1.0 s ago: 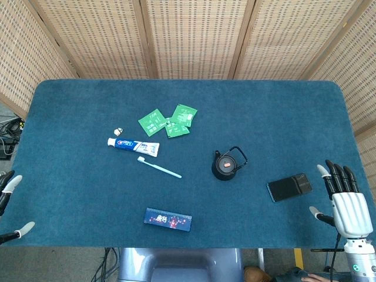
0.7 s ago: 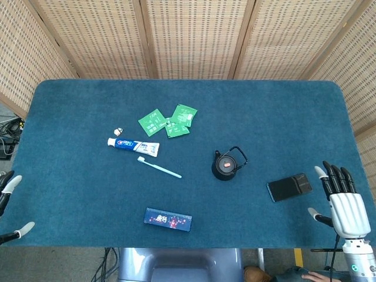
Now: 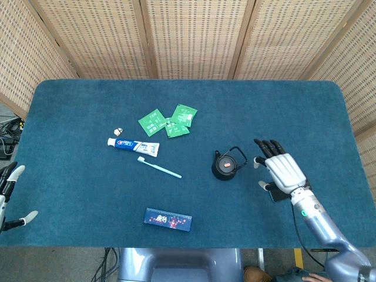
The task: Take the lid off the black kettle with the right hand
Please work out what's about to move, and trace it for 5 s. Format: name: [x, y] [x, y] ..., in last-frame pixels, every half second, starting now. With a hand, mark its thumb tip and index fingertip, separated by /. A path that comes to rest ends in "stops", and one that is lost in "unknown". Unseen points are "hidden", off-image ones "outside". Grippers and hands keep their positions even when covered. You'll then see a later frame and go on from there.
round black kettle lid: [227, 165] [227, 165] [227, 165] [227, 165] [227, 165] [227, 165] [226, 167] [224, 179] [221, 195] stops
right robot hand: [260, 183]/[256, 166] [230, 169]/[224, 157] [225, 168]/[221, 159] [227, 169]/[224, 161] [228, 168]/[226, 163] [228, 167]/[227, 162] [228, 169]/[226, 164] [226, 181]/[223, 176] [222, 197]/[218, 191] [225, 194]/[214, 182] [249, 188]/[232, 155]

